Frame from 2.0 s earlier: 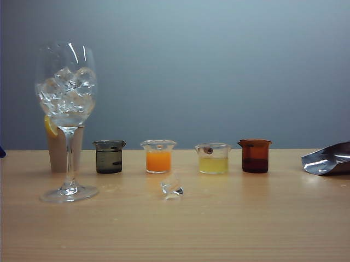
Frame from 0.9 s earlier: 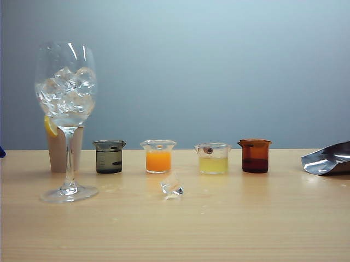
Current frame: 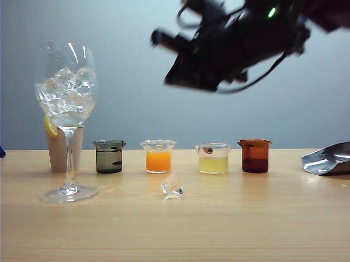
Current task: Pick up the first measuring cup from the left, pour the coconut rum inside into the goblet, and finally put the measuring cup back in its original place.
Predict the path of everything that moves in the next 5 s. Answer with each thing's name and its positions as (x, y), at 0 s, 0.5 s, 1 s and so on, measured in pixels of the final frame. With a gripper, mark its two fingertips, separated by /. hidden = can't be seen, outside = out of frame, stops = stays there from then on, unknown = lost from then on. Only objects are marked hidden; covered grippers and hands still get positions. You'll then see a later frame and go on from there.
smoky gray measuring cup: (109, 157) (109, 157) (109, 157) (109, 157) (109, 157) (107, 157) (107, 157) (107, 157) (106, 157) (104, 155) (103, 146)
robot's right gripper: (164, 81)/(164, 81) (123, 113)/(124, 113) (109, 148)/(130, 151) (95, 151)/(130, 154) (88, 160)/(122, 161) (88, 160)/(121, 161) (92, 162)/(122, 163) (90, 151)/(119, 153) (88, 162)/(118, 162) (93, 159)/(113, 160) (92, 151)/(112, 152)

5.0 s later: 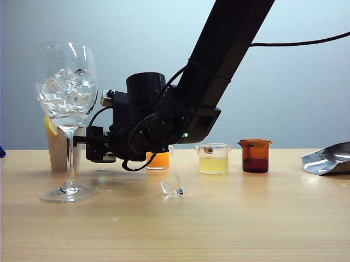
smoky gray measuring cup: (103, 146) (100, 128) (101, 111) (111, 85) (123, 53) (118, 29) (119, 12) (111, 13) (114, 16) (115, 11) (115, 10)
robot's right gripper: (92, 150)/(113, 152) (92, 137)/(112, 138) (89, 116)/(109, 118) (100, 90)/(120, 94) (112, 58)/(131, 63) (107, 32)/(126, 40) (109, 11)/(128, 22) (94, 10)/(114, 21) (101, 17)/(120, 23) (105, 24)/(123, 27) (107, 17)/(123, 19)

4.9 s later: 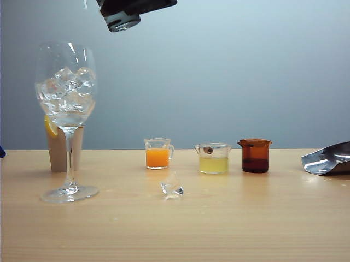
smoky gray measuring cup: (116, 8) (111, 18) (107, 18) (106, 16) (106, 21) (104, 21) (103, 20) (99, 18) (96, 11) (94, 9) (92, 4)
robot's right gripper: (106, 12)/(123, 14) (98, 20)/(114, 18) (105, 31)/(118, 23) (101, 31)/(113, 22) (103, 33)/(113, 21) (101, 33)/(111, 21) (101, 34)/(110, 22) (95, 29)/(104, 14) (94, 23)/(102, 7) (93, 24)/(99, 6) (92, 19)/outside

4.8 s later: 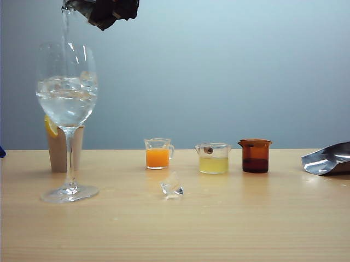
smoky gray measuring cup: (91, 4) (94, 5) (94, 5) (91, 3) (92, 3) (90, 2) (88, 1) (101, 2) (114, 34) (112, 79) (99, 103)
glass goblet with ice: (67, 122) (67, 122) (67, 122) (67, 122) (67, 122) (67, 122) (67, 122) (67, 122) (67, 122) (64, 122) (49, 122)
robot's right gripper: (92, 19)/outside (95, 20)/(99, 0) (97, 21)/outside (93, 19)/outside (95, 20)/outside (93, 19)/outside (93, 18)/outside (90, 17)/outside (116, 26)/(134, 30) (94, 89)/(113, 93) (95, 108)/(115, 111)

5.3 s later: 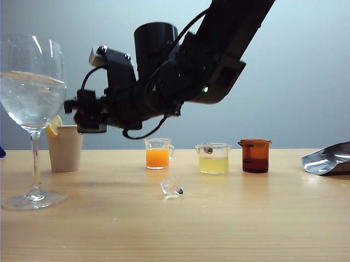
smoky gray measuring cup: (91, 115) (100, 138) (104, 148) (108, 156) (111, 156) (109, 157) (102, 158) stops
robot's right gripper: (80, 119)/(102, 121) (90, 145)/(112, 145) (95, 154)/(115, 153) (97, 161)/(118, 159) (87, 157)/(125, 157) (85, 168)/(122, 167) (87, 160)/(121, 160) (106, 164)/(122, 163) (133, 125)/(133, 125) (161, 65)/(162, 65) (277, 4)/(277, 5)

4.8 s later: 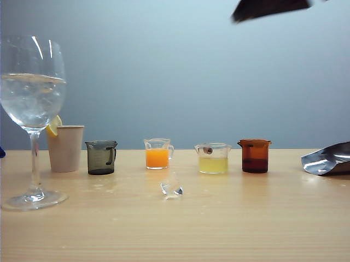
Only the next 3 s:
robot's left gripper: outside outside (9, 105)/(9, 105) (13, 111)/(13, 111) (17, 110)/(17, 110) (6, 111)/(6, 111) outside
robot's right gripper: (236, 18)/(236, 18) (312, 26)/(312, 27) (344, 63)/(345, 63) (342, 101)/(342, 101) (336, 108)/(337, 108) (337, 109)/(339, 109) outside

